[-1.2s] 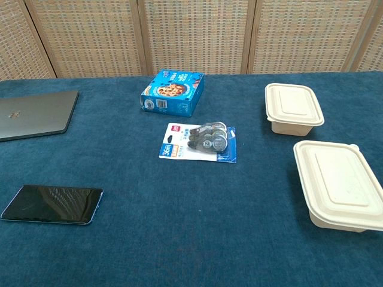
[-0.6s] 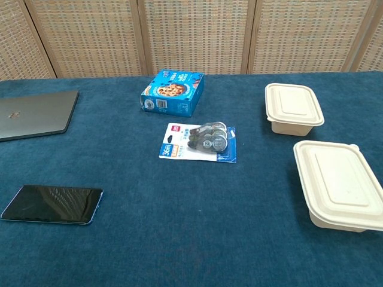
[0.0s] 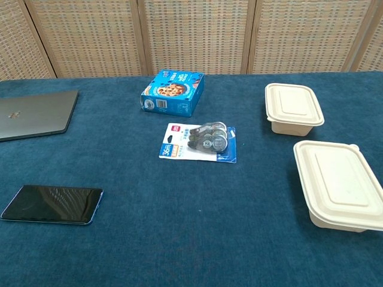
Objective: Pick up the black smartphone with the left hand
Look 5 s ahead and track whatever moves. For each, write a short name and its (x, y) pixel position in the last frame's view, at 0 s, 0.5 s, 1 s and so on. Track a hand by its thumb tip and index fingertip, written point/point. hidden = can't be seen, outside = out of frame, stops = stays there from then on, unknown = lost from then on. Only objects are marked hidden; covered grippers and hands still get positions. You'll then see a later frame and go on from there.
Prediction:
smartphone with black screen and blue back: (53, 204) (53, 204) (53, 204) (53, 204) (54, 203) (56, 202) (56, 201) (57, 194) (59, 191) (62, 184) (65, 175)
left robot hand: outside outside (22, 227)/(56, 168) (42, 228)/(74, 175) (46, 226)/(76, 177) (50, 222)/(76, 179) (51, 218)/(74, 182) (49, 207)/(71, 177) (51, 203)/(65, 186) (51, 187)/(66, 178) (57, 175)/(74, 164)

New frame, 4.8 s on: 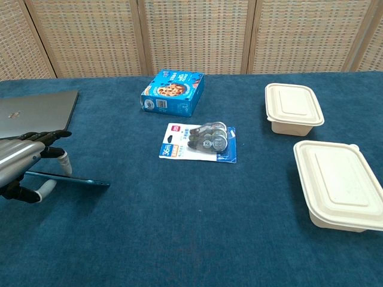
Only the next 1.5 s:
smartphone with black screen and blue back: (63, 178) (68, 169) (84, 163) (84, 163)
left robot hand: (54, 181)/(69, 173) (63, 165)/(81, 151) (65, 149)/(84, 119) (47, 161)/(66, 104)

